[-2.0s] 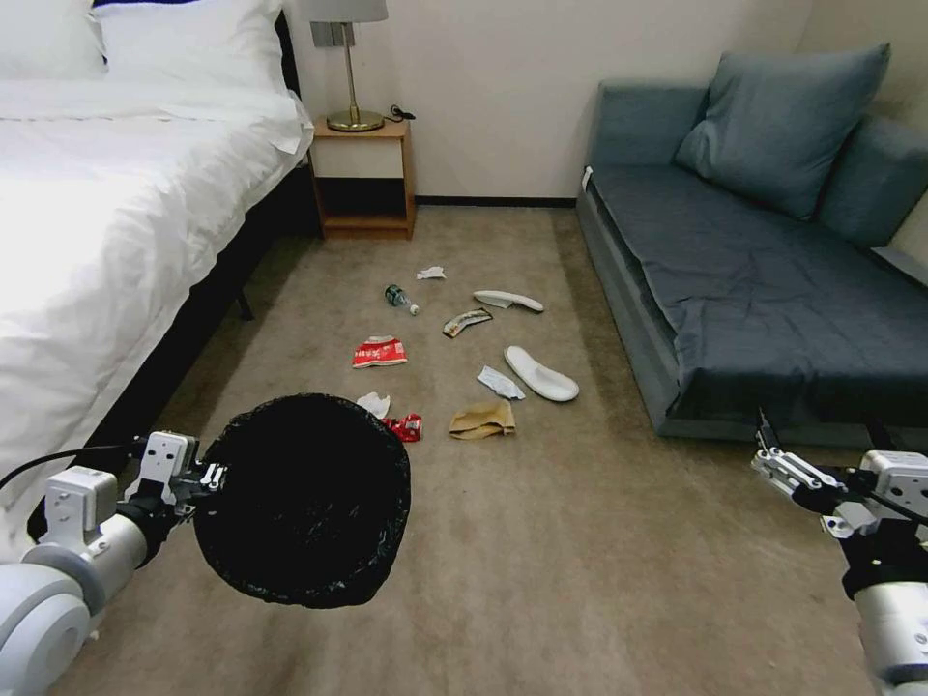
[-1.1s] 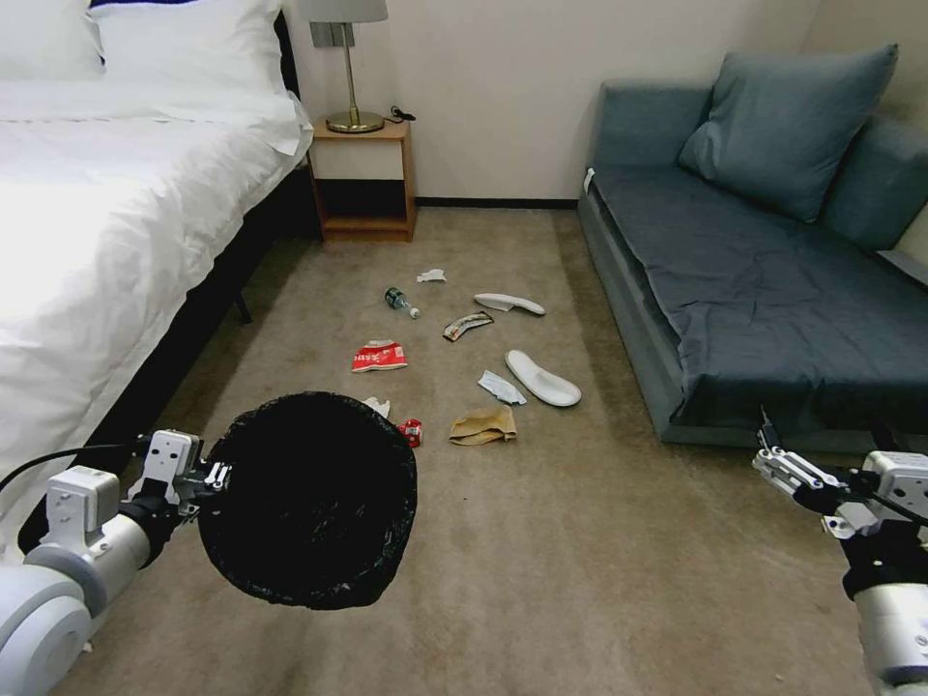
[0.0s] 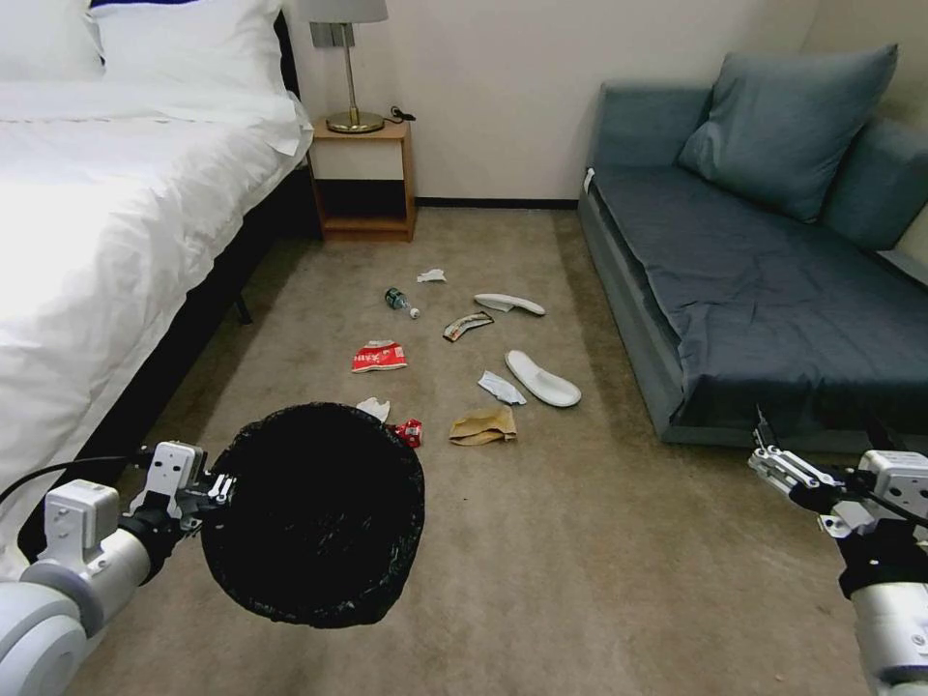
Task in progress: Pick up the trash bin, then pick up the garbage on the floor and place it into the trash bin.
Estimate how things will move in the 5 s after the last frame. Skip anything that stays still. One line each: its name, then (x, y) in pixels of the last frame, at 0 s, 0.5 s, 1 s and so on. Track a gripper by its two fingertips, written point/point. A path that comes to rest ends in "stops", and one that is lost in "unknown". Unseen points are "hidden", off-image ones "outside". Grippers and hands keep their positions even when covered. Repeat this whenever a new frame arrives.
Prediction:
black-lined trash bin: (313, 515) (313, 531) (313, 529) (314, 526) (317, 527) (319, 515) (309, 490) (310, 481) (319, 486) (325, 491) (330, 492)
brown paper bag: (483, 425) (484, 445) (489, 483) (508, 527) (548, 582) (580, 625) (587, 638) stops
crushed red can: (400, 434) (400, 454) hidden (410, 547) (435, 571) (459, 601) (464, 610) stops
white slipper: (542, 380) (547, 396) (554, 425) (581, 462) (634, 514) (677, 554) (686, 565) stops
robot's left gripper: (245, 458)/(247, 459) (245, 475)/(246, 476) (244, 475)/(246, 475) (245, 474)/(247, 474) (248, 474)/(250, 475) (251, 466)/(253, 466) (228, 433)/(230, 433) (244, 428)/(245, 428) (250, 432)/(252, 432) (256, 435)/(257, 435) (259, 437)/(260, 437)
robot's right gripper: (867, 416)/(758, 410) (867, 412)/(758, 406) (867, 410)/(758, 405) (867, 409)/(758, 404) (866, 409)/(757, 404) (854, 412)/(748, 409) (755, 439)/(679, 455) (687, 467)/(633, 498) (638, 525)/(604, 564) (614, 560)/(584, 598) (592, 592)/(564, 626)

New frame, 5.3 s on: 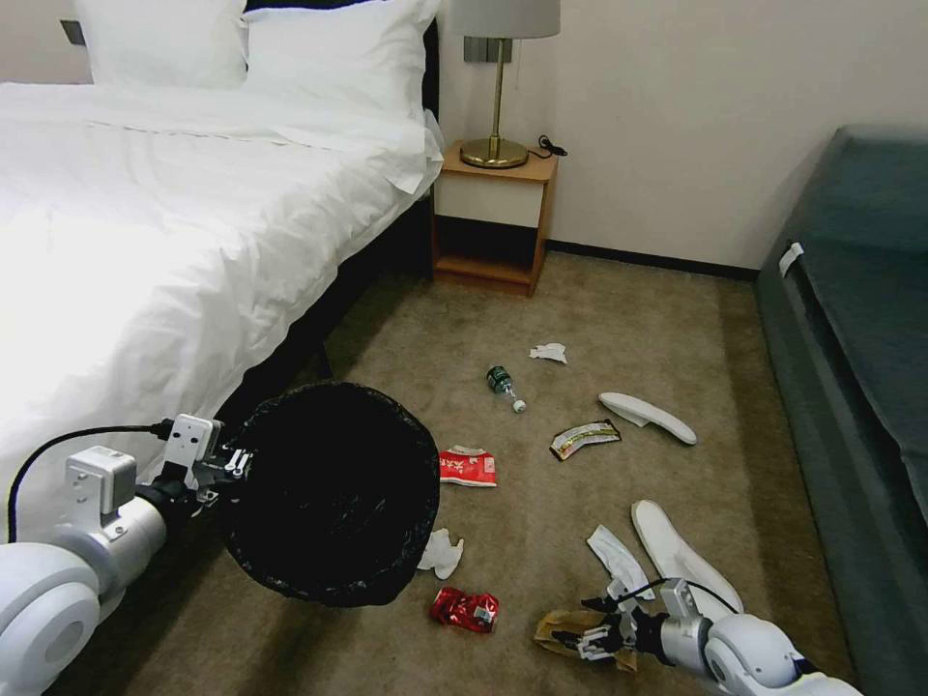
black-lined trash bin: (332, 493) (332, 494) (334, 495) (335, 496) (335, 494) (339, 497) (345, 502) (354, 509) (351, 507) (343, 500) (340, 497)
brown paper bag: (587, 638) (589, 637) (589, 631) (589, 625) (590, 619) (604, 616) (616, 579) (615, 479) (554, 371) (428, 307) (338, 320)
robot's left gripper: (262, 437)/(263, 438) (262, 436)/(263, 437) (263, 438)/(264, 438) (264, 437)/(265, 438) (264, 435)/(266, 435) (268, 438)/(269, 438) (275, 441)/(276, 441) (289, 448)/(290, 448) (285, 451)/(287, 451) (277, 446)/(279, 446) (276, 445)/(277, 445)
robot's right gripper: (586, 603)/(556, 634) (589, 610)/(558, 638) (603, 618)/(571, 643) (606, 621)/(576, 646) (604, 632)/(586, 648) (605, 637)/(599, 641) (614, 595)/(614, 595) (610, 483)/(610, 484) (545, 359)/(545, 360) (418, 302)/(418, 303) (309, 322)/(308, 322)

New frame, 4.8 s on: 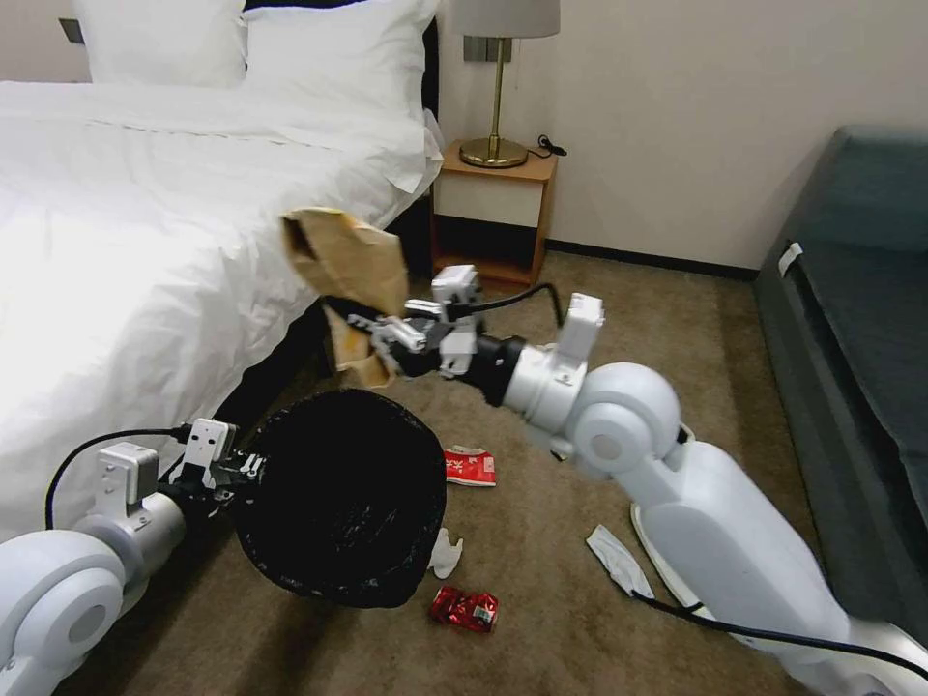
black-lined trash bin: (339, 497) (341, 497) (341, 492) (341, 488) (339, 487) (337, 486) (337, 483) (338, 479) stops
brown paper bag: (349, 290) (320, 364) (331, 412) (338, 478) (340, 509) (338, 508) (338, 506) (338, 502) stops
robot's left gripper: (275, 446)/(276, 446) (276, 445)/(277, 445) (275, 440)/(276, 440) (273, 438)/(274, 438) (272, 437)/(273, 437) (269, 437)/(270, 438) (267, 436)/(268, 436) (269, 431)/(271, 432) (267, 426)/(268, 426) stops
robot's right gripper: (340, 302)/(339, 302) (312, 370)/(307, 375) (338, 383)/(306, 415) (348, 375)/(298, 427) (348, 360)/(297, 413) (466, 265)/(417, 297) (558, 368)/(521, 392) (532, 483)/(506, 522) (504, 529)/(481, 571) (483, 563)/(464, 608) (455, 578)/(435, 622)

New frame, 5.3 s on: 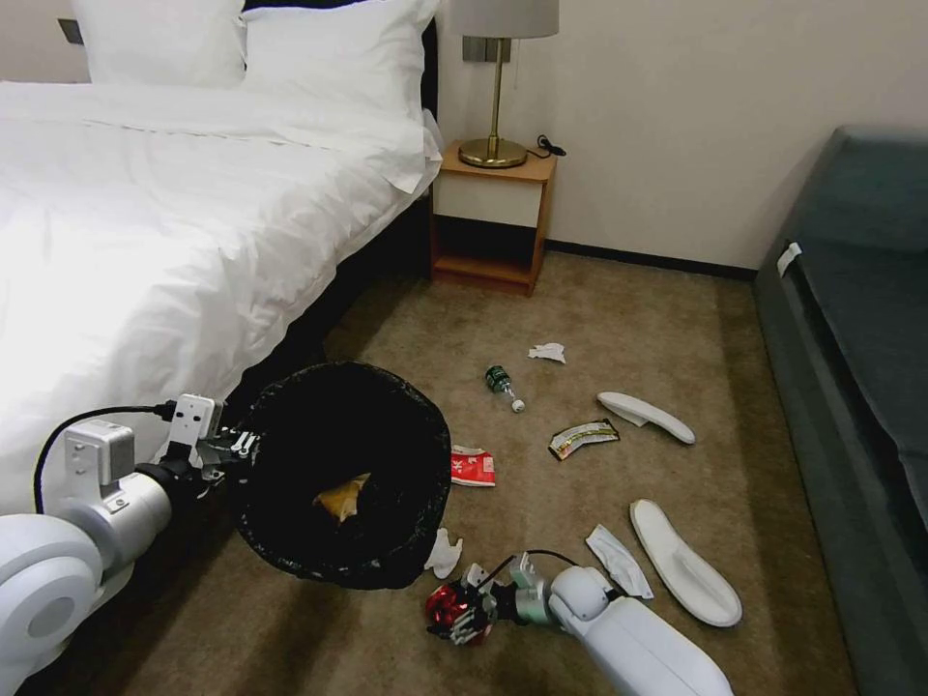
black-lined trash bin: (342, 476) (344, 477) (341, 474) (345, 474) (344, 478) (347, 486) stops
brown paper bag: (342, 497) (344, 499) (342, 497) (345, 497) (344, 503) (348, 510) (352, 518) (352, 518) (361, 522) (351, 532) (348, 529)
crushed red can: (458, 612) (458, 616) (460, 618) (494, 571) (536, 465) (560, 347) (444, 328) (361, 406) (362, 486) (352, 505) (347, 501)
robot's left gripper: (271, 423)/(273, 424) (273, 425)/(275, 425) (272, 424)/(273, 424) (274, 423)/(276, 424) (275, 428)/(276, 428) (278, 433)/(280, 434) stops
robot's right gripper: (452, 587)/(431, 630) (455, 600)/(436, 646) (455, 608)/(442, 635) (477, 560)/(468, 572) (522, 445)/(512, 455) (548, 332)/(536, 341) (415, 294)/(404, 307) (329, 375)/(316, 395) (351, 372)/(316, 424) (356, 358)/(312, 422) (467, 229)/(417, 265)

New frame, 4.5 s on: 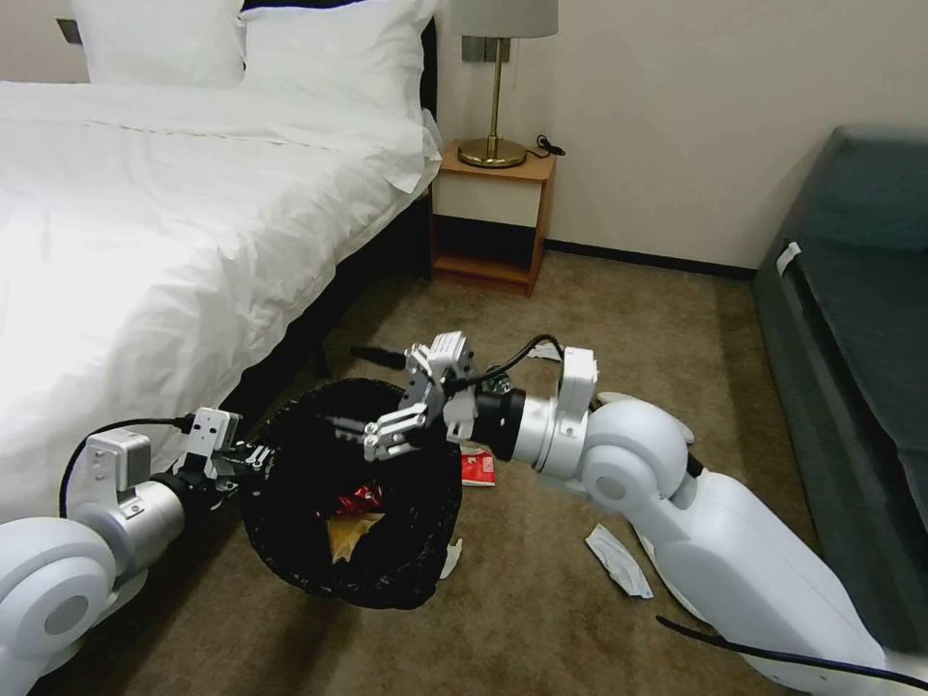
black-lined trash bin: (352, 493) (350, 488) (348, 483) (348, 480) (348, 477) (344, 475) (344, 478) (346, 480) (347, 482) stops
brown paper bag: (351, 532) (348, 529) (347, 524) (347, 521) (346, 518) (343, 515) (344, 518) (346, 521) stops
crushed red can: (352, 505) (347, 501) (343, 497) (343, 494) (344, 490) (340, 488) (341, 491) (344, 493) stops
white slipper: (686, 565) (686, 565) (686, 565) (686, 565) (686, 565) (686, 565) (686, 565) (685, 565) (682, 560) (677, 545) (667, 483)
robot's left gripper: (287, 439)/(289, 439) (283, 437)/(284, 437) (280, 430)/(281, 431) (279, 431)/(280, 431) (277, 425)/(279, 425) (272, 424)/(274, 424) (275, 426)/(276, 426) (275, 428)/(277, 428) stops
robot's right gripper: (356, 358)/(312, 422) (467, 229)/(417, 265) (602, 302)/(554, 323) (648, 412)/(602, 424) (676, 473)/(632, 478) (691, 507)/(649, 514) (713, 546)/(672, 554) (721, 561)/(680, 568) (700, 567)/(682, 569) (677, 568)/(677, 568) (692, 489)/(692, 489)

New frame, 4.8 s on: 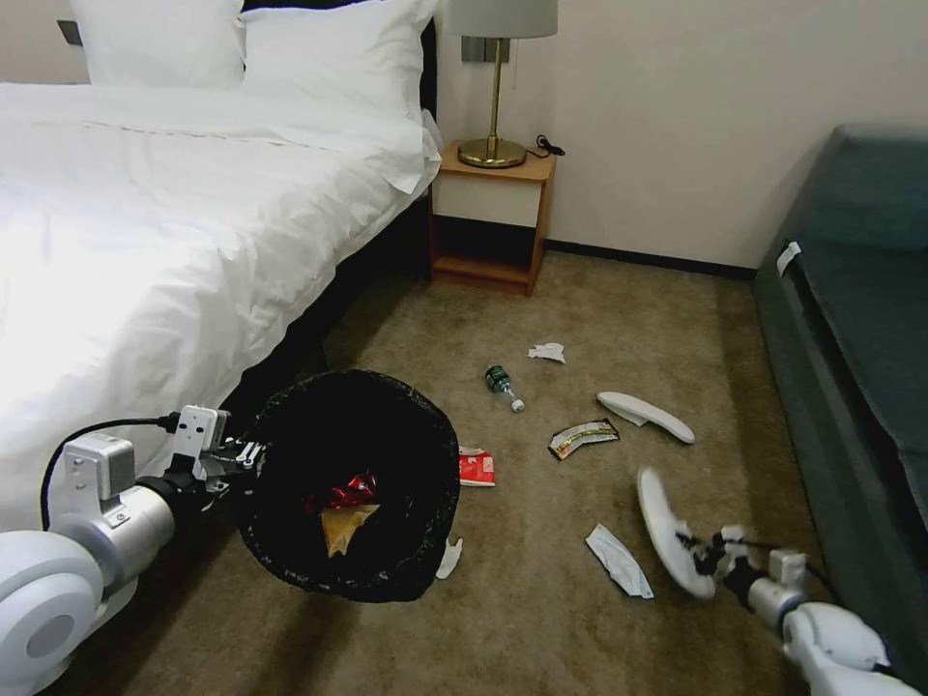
brown paper bag: (347, 525) (350, 529) (353, 532) (355, 534) (358, 536) stops
crushed red can: (342, 496) (347, 500) (351, 503) (354, 506) (357, 509) (357, 508) (357, 508) (357, 508) (356, 507) stops
white slipper: (674, 536) (657, 402) (586, 354) (480, 365) (374, 376) (369, 400) (364, 424) (360, 448) (358, 449) (356, 449) (351, 445)
robot's right gripper: (681, 532)/(681, 532) (685, 408)/(685, 408) (589, 302)/(589, 302) (440, 339)/(440, 339) (402, 384)/(401, 385) (386, 391)/(362, 416) (398, 380)/(350, 430) (374, 405)/(325, 461) (361, 408)/(309, 471) (378, 367)/(324, 426) (505, 279)/(453, 309)

